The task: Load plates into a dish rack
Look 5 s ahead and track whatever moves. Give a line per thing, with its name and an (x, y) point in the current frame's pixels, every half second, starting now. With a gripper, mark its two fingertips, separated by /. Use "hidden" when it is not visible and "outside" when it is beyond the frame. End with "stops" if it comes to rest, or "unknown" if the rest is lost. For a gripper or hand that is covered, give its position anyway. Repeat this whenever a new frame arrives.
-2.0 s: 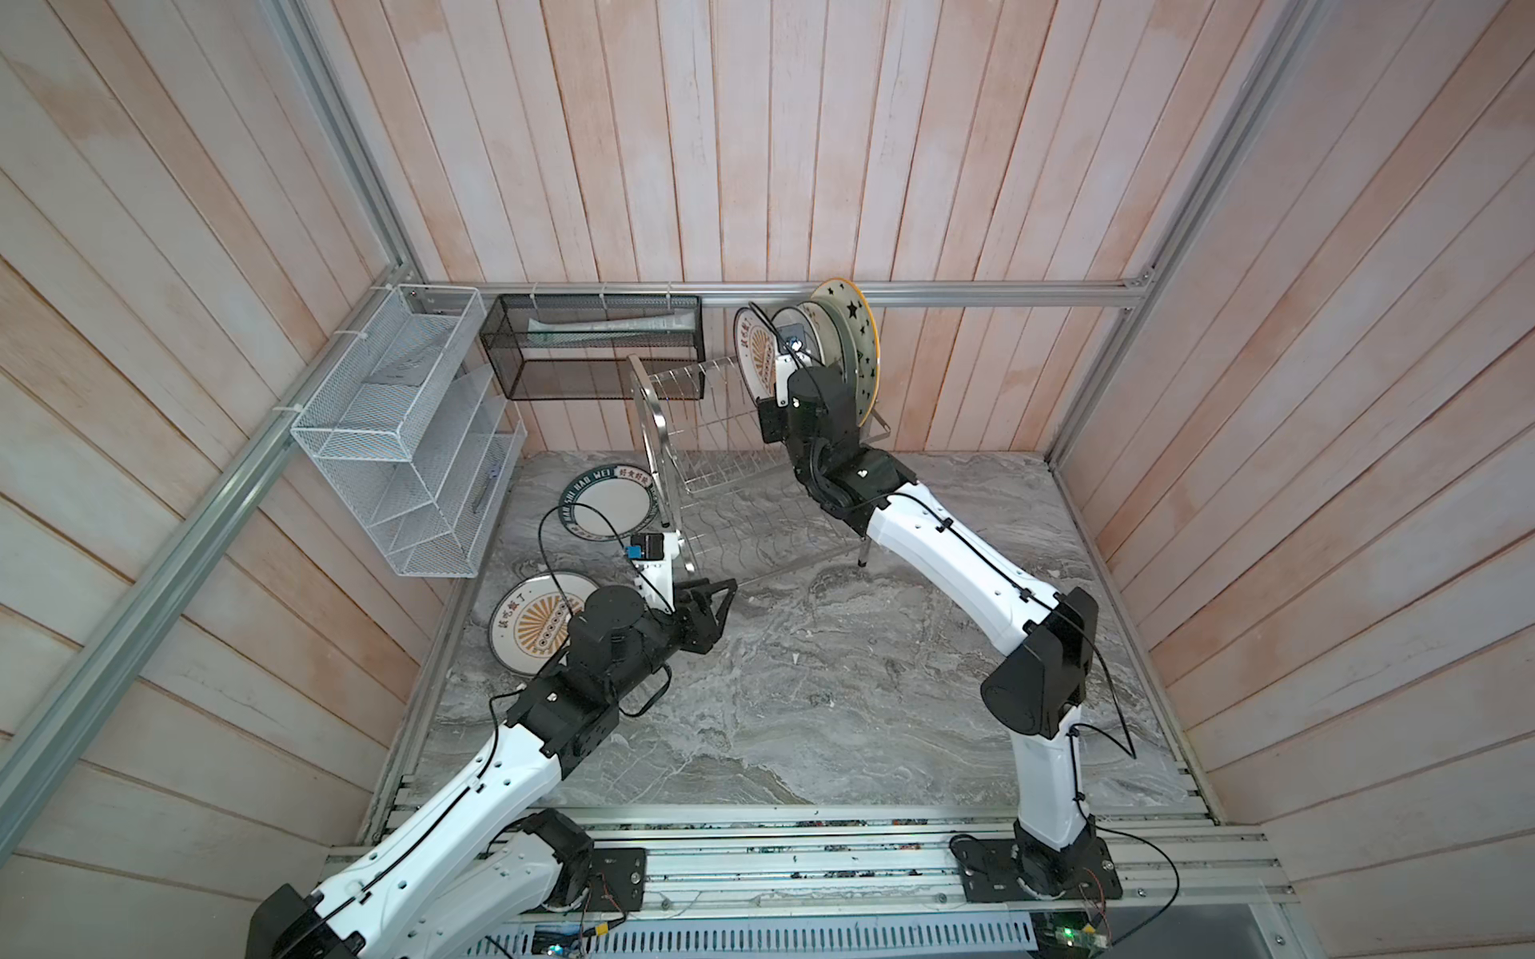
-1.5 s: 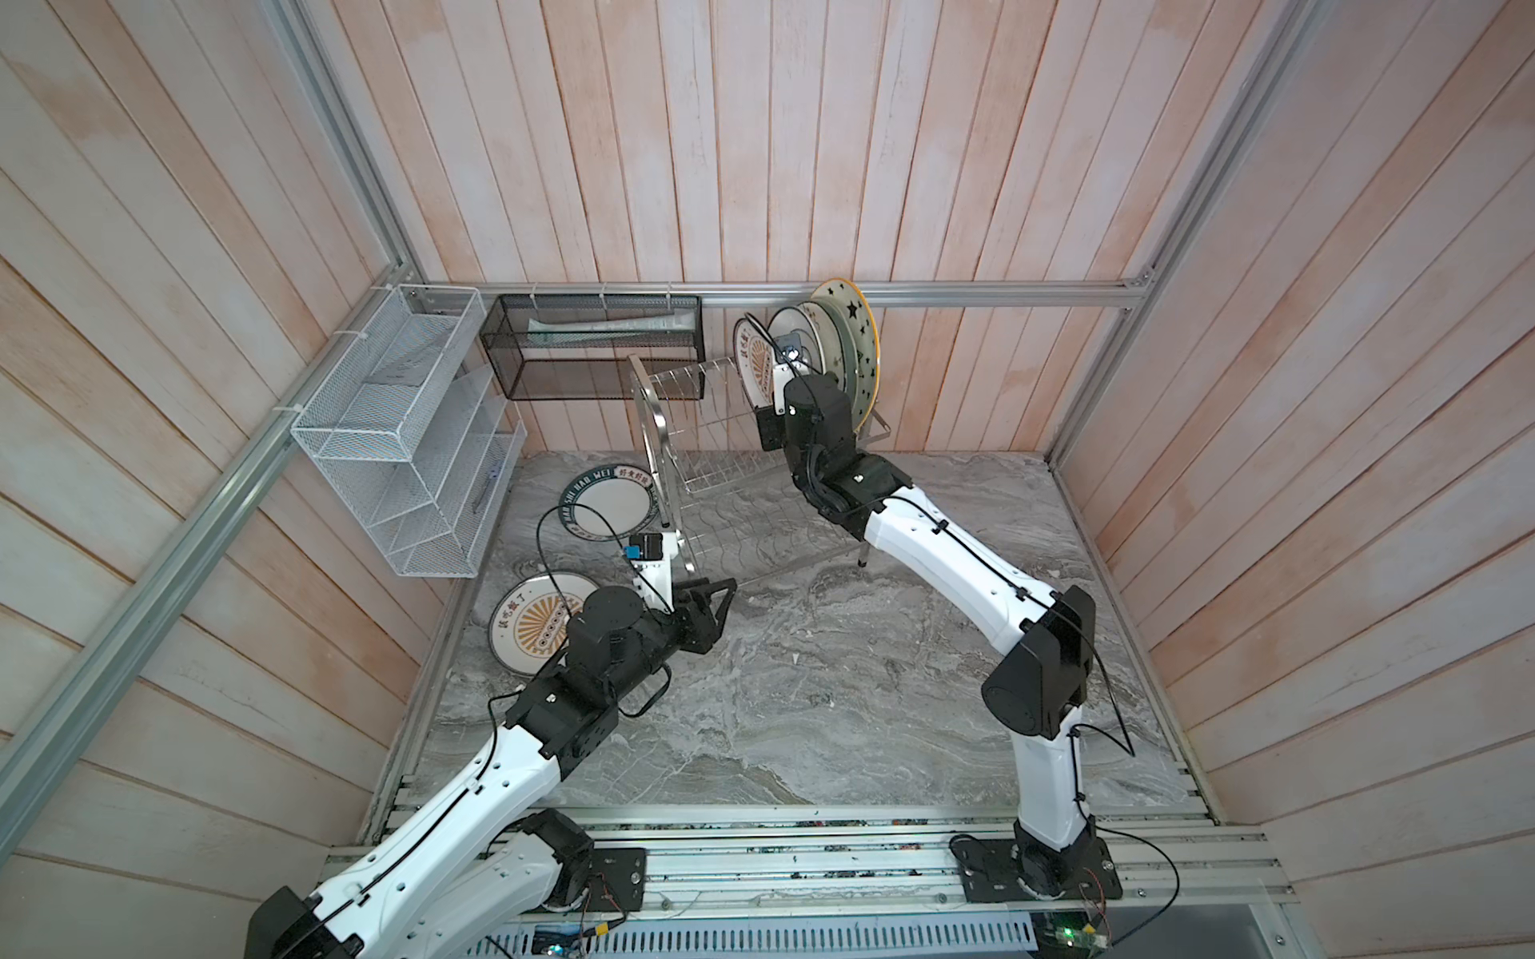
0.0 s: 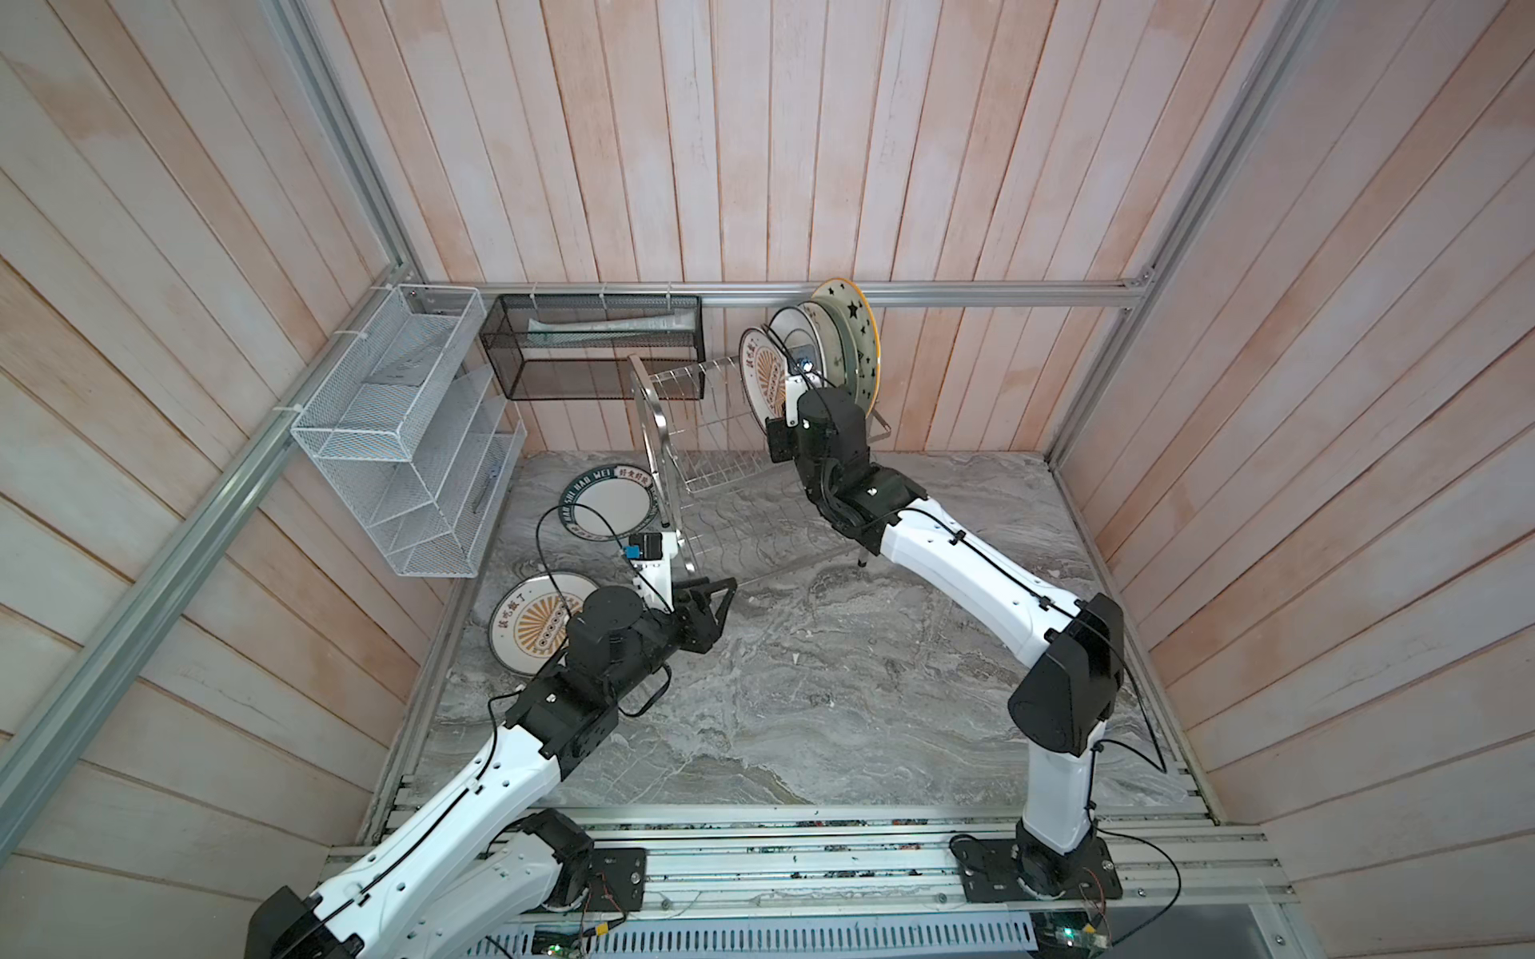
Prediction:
robot's left gripper: (709, 581)/(734, 583) (709, 581)/(734, 583) (709, 581)/(734, 583) (709, 581)/(734, 583) (708, 581)/(734, 583) (697, 582)/(722, 580) (617, 604)/(638, 587) (590, 664)/(600, 639) (575, 675)/(583, 647) (567, 674)/(573, 647) (564, 673)/(569, 648)
robot's right gripper: (787, 395)/(792, 394) (781, 397)/(796, 393) (772, 396)/(804, 389) (772, 379)/(819, 370) (802, 379)/(857, 369) (907, 391)/(959, 393) (937, 432)/(985, 439) (944, 466)/(988, 475) (952, 470)/(994, 480) stops

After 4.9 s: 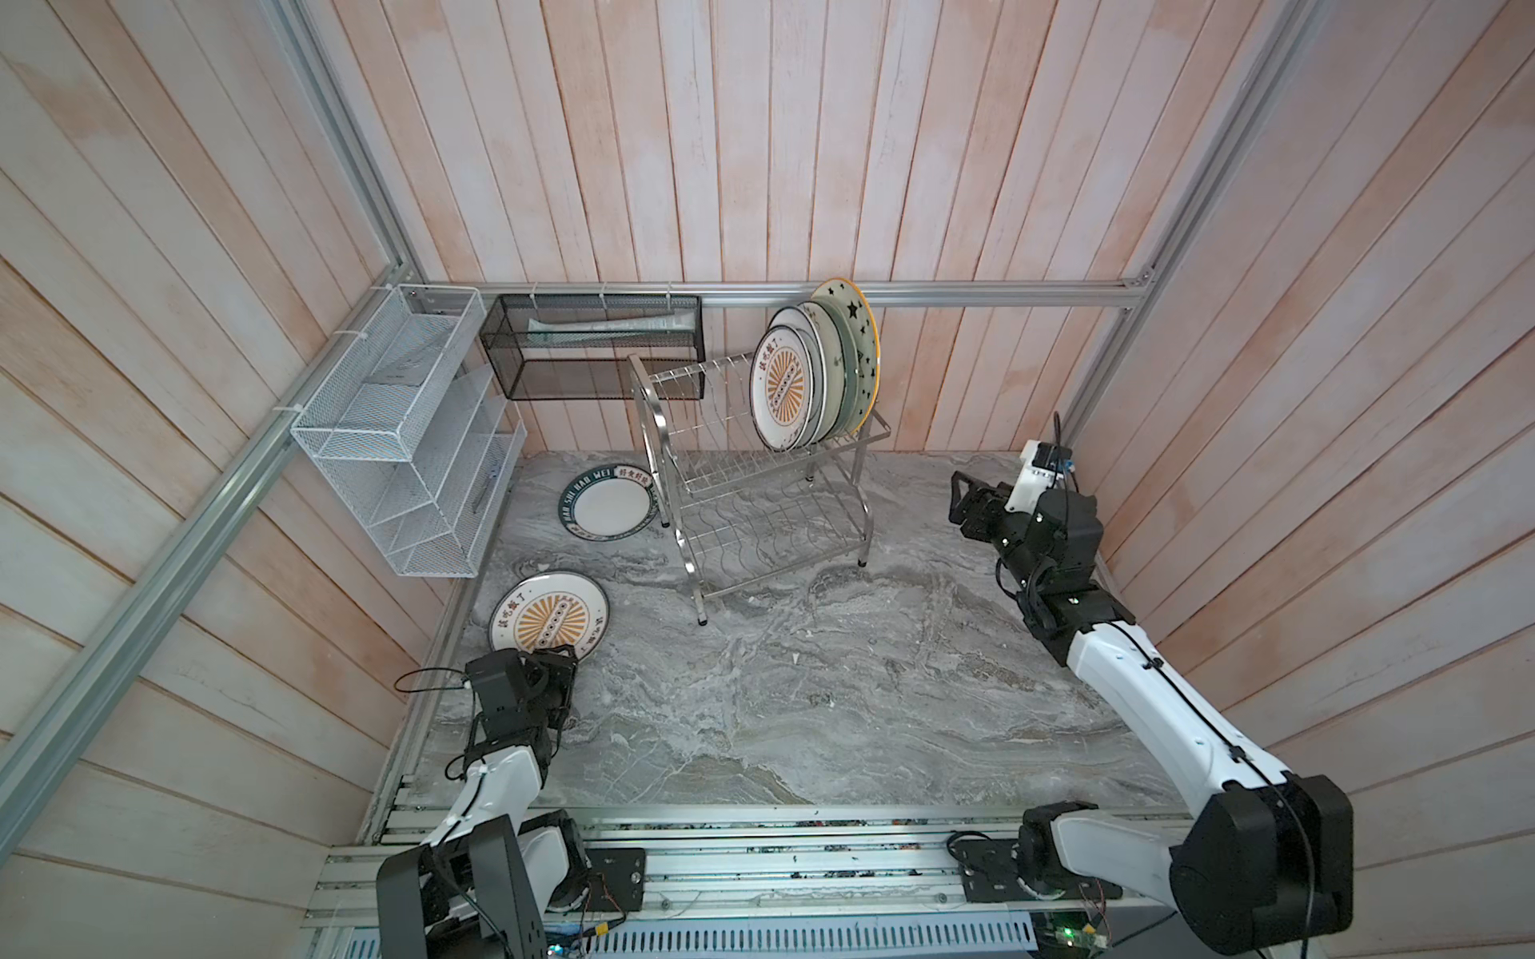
large orange sunburst plate: (549, 621) (549, 621) (549, 621) (550, 615) (562, 604) (571, 608) (585, 598) (603, 595) (617, 593) (635, 600) (661, 612)
robot's left gripper: (565, 673)/(570, 647) (561, 672)/(565, 652) (563, 671)/(565, 654) (564, 663)/(565, 654) (563, 654)/(563, 652) (569, 658)/(569, 656) (575, 643)/(575, 641) (588, 647)/(589, 646) (598, 648)/(599, 646) (610, 656)/(610, 655) (633, 665)/(633, 664)
robot's right gripper: (956, 475)/(997, 486) (961, 481)/(1001, 492) (964, 481)/(1005, 493) (967, 480)/(1007, 492) (970, 479)/(1010, 491) (970, 479)/(1010, 491) (967, 480)/(1006, 492) (937, 486)/(974, 494) (923, 483)/(959, 490) (899, 487)/(934, 492) (887, 487)/(920, 490)

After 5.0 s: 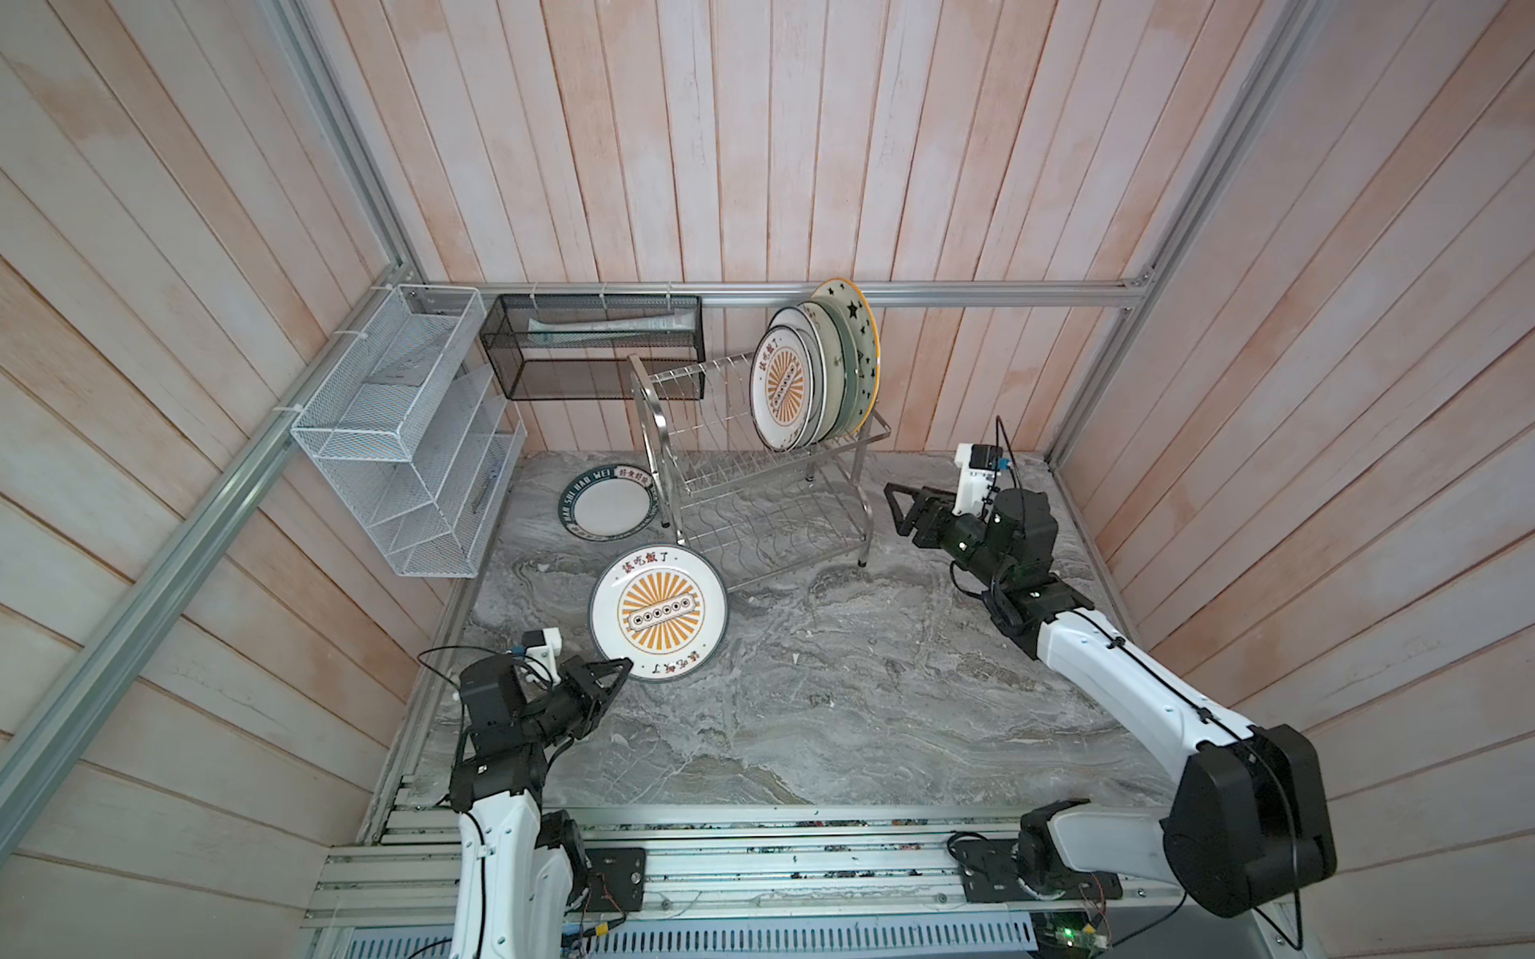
large orange sunburst plate: (657, 611) (720, 626) (755, 604) (771, 582) (773, 577) (776, 574) (780, 573) (808, 560) (860, 549) (924, 516) (937, 436)
robot's left gripper: (630, 664)/(630, 663) (680, 669)/(681, 668) (715, 636)/(716, 635) (728, 621)/(728, 621) (731, 614)/(732, 614) (733, 610)/(734, 610) (731, 605)/(738, 601) (725, 605)/(734, 600) (713, 605)/(725, 599) stops
robot's right gripper: (888, 487)/(921, 490) (864, 506)/(889, 501) (841, 551)/(862, 546) (819, 573)/(835, 570) (809, 580)/(817, 578) (814, 577)/(815, 577) (813, 579)/(814, 579) (843, 563)/(844, 563) (889, 558)/(891, 559) (974, 542)/(978, 543) (1036, 460)/(1040, 461)

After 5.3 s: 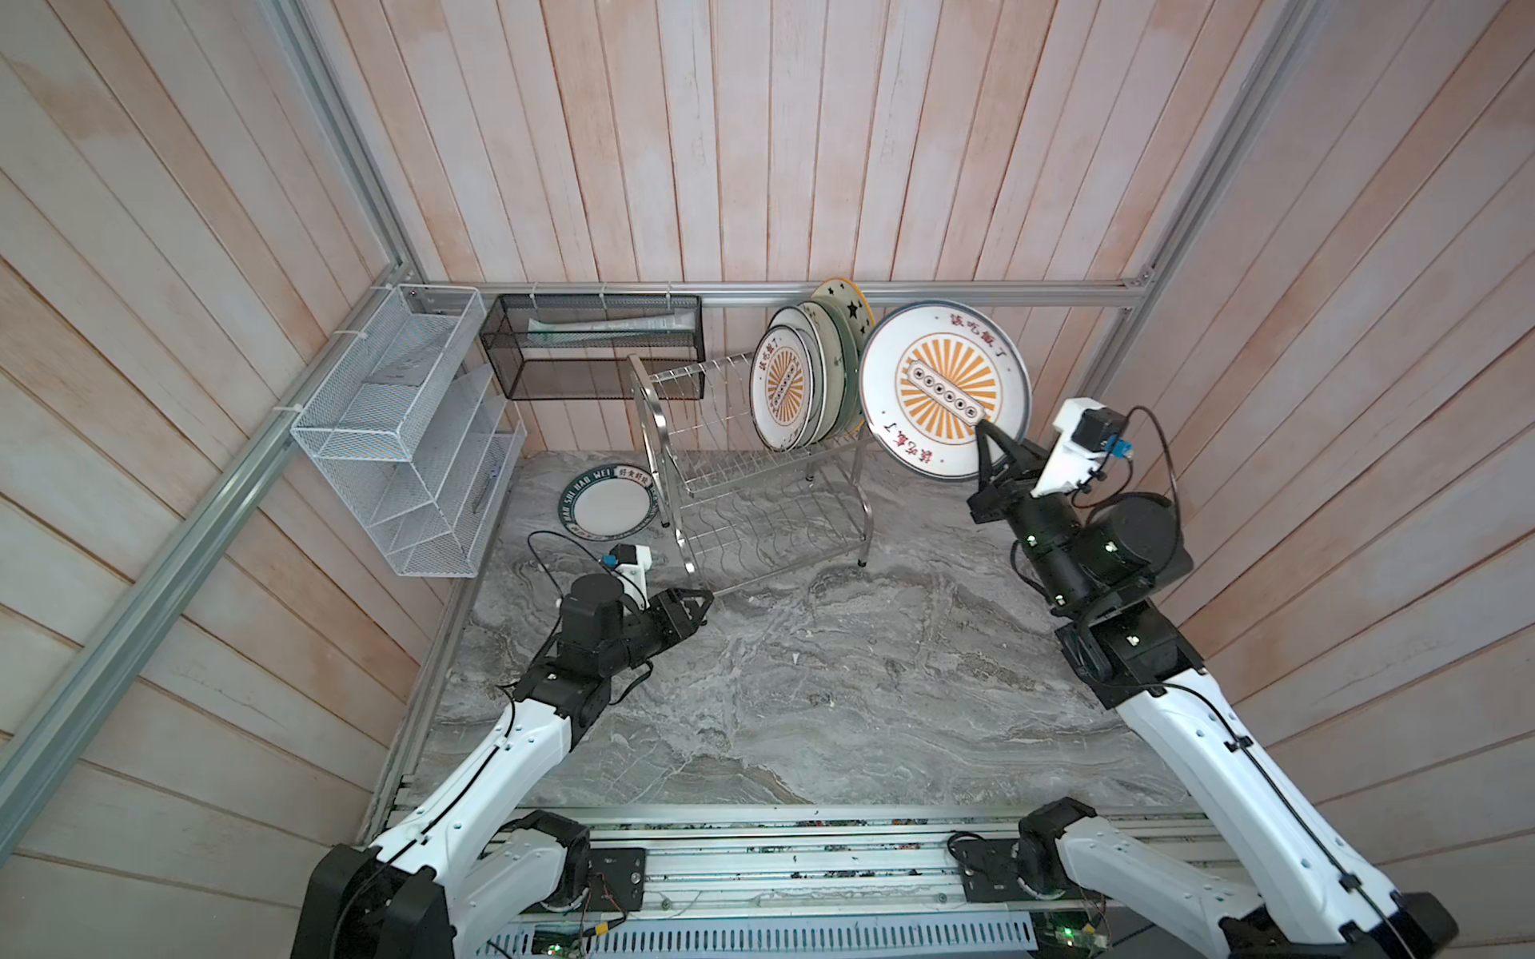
large orange sunburst plate: (945, 388) (803, 343) (748, 316) (744, 339) (740, 354) (738, 359) (736, 364) (748, 360) (748, 368) stops
robot's right gripper: (981, 422)/(986, 422) (842, 371)/(846, 371) (781, 340)/(786, 340) (769, 363)/(773, 362) (769, 371)/(773, 371) (769, 379)/(774, 379) stops

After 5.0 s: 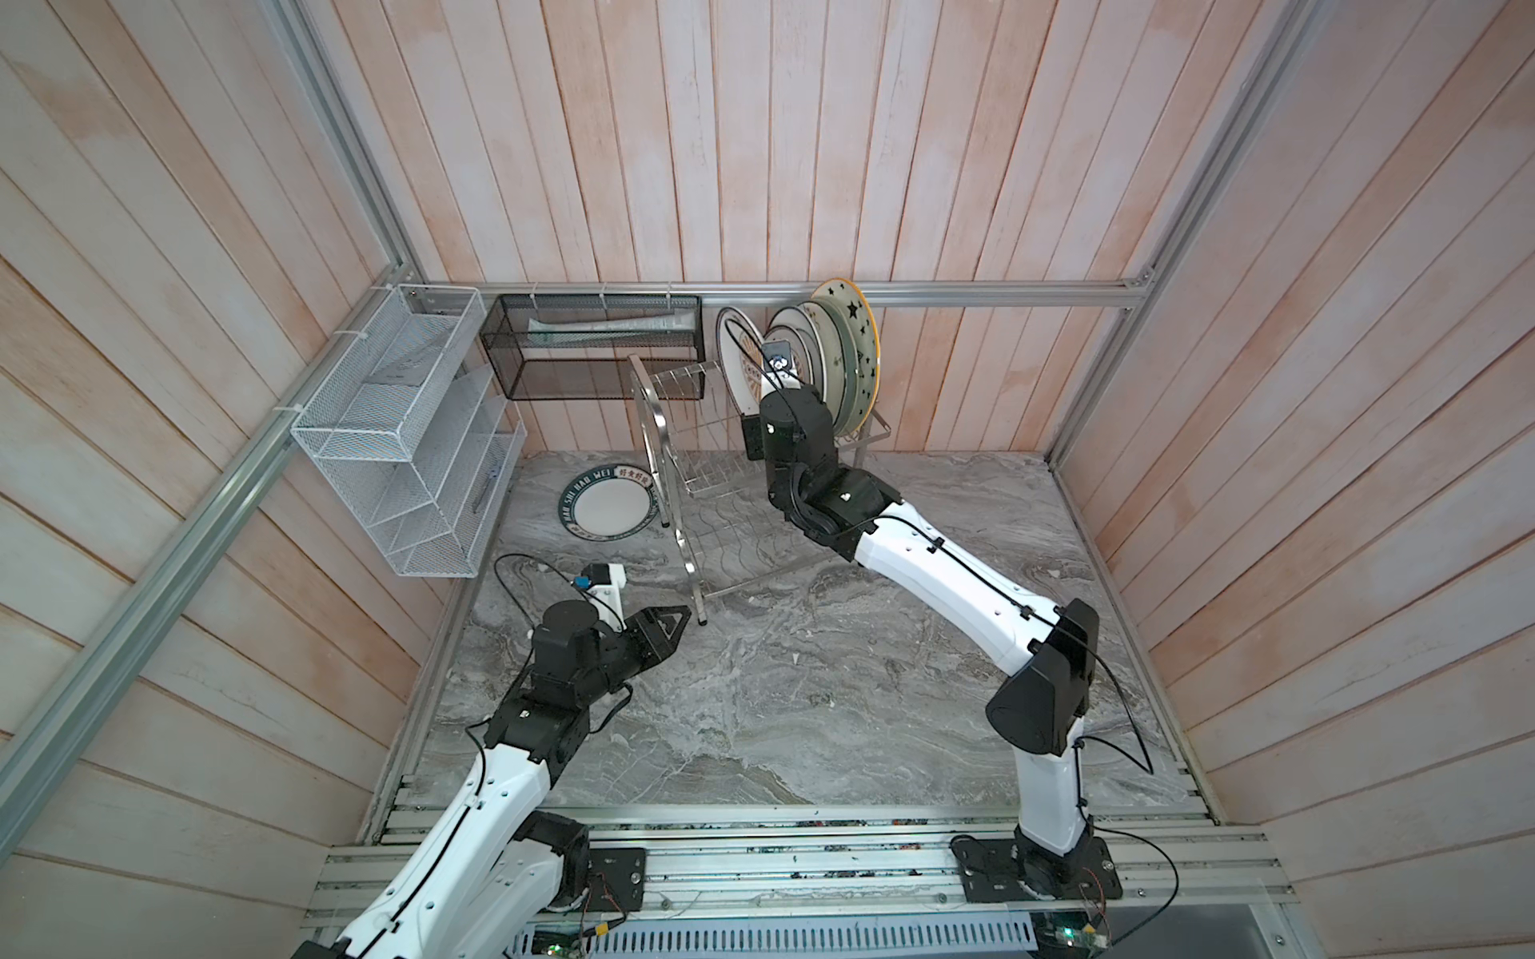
robot's left gripper: (674, 619)/(688, 611) (673, 619)/(687, 611) (673, 619)/(687, 611) (672, 619)/(686, 611) (672, 620)/(685, 612) (672, 621)/(687, 612) (669, 623)/(687, 613) (658, 597)/(677, 585) (630, 562)/(652, 548) (611, 568)/(631, 550) (599, 576)/(616, 555)
robot's right gripper: (776, 389)/(780, 388) (775, 389)/(780, 388) (776, 395)/(780, 394) (775, 394)/(780, 393) (769, 389)/(786, 387) (752, 384)/(792, 378) (740, 360)/(798, 349) (919, 295)/(997, 294) (983, 454)/(1043, 468) (942, 510)/(991, 519) (937, 524)/(982, 532)

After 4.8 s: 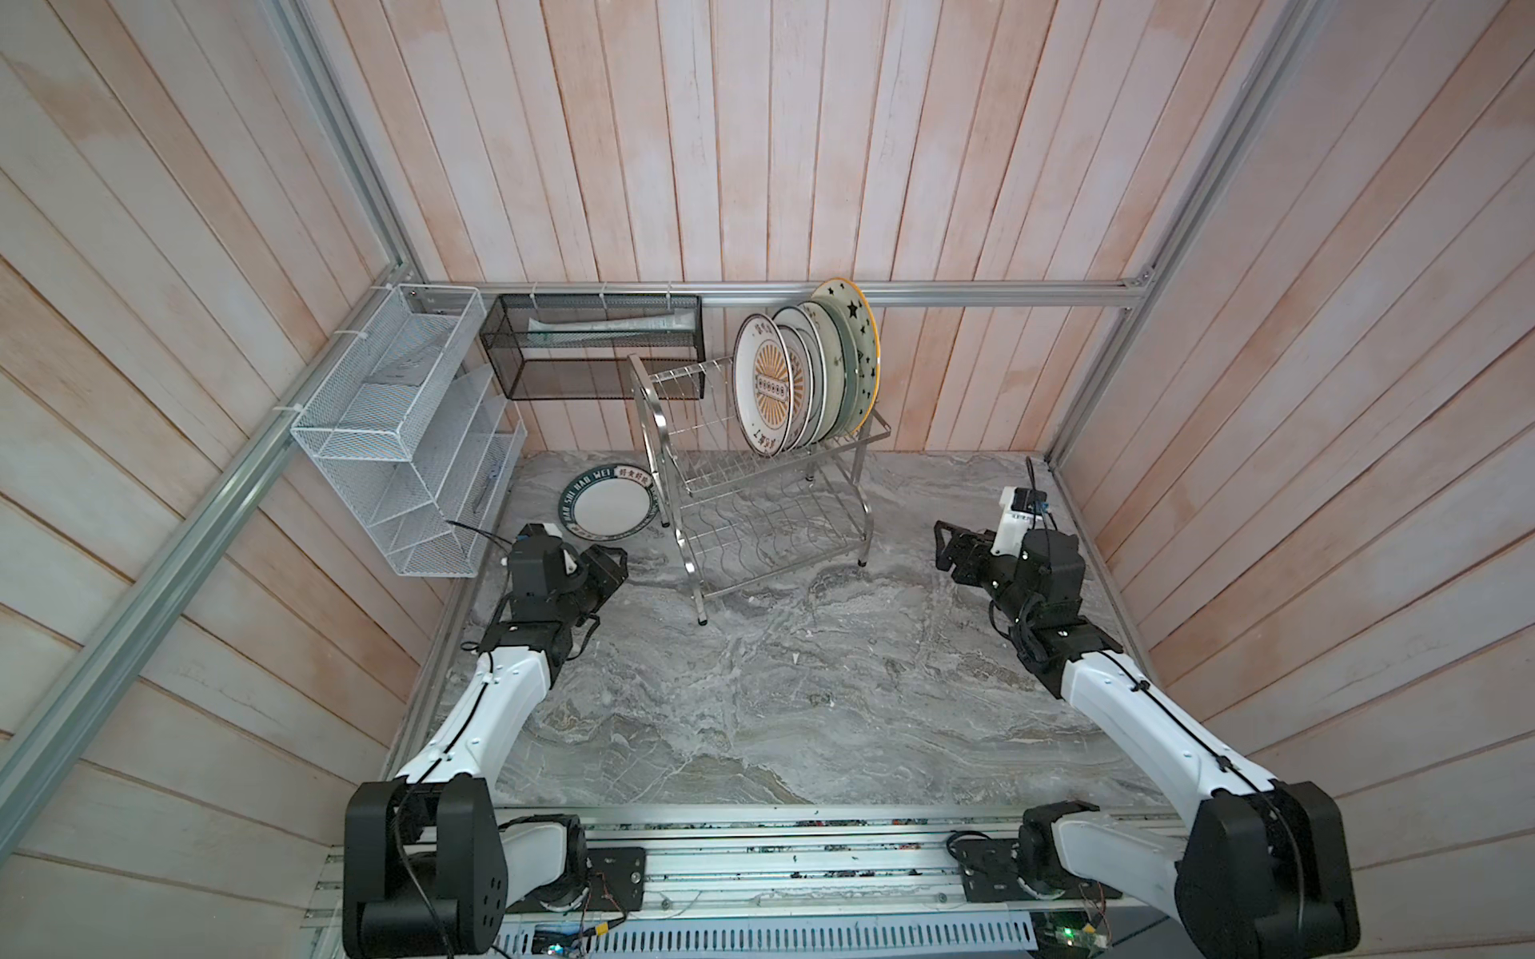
robot's left gripper: (606, 573)/(624, 553) (595, 579)/(612, 557) (596, 572)/(610, 551) (596, 566)/(609, 544) (598, 562)/(610, 540) (601, 561)/(610, 539) (602, 544)/(609, 524) (604, 537)/(607, 528) (601, 531)/(601, 529) (585, 551)/(585, 549) (573, 563)/(573, 562)

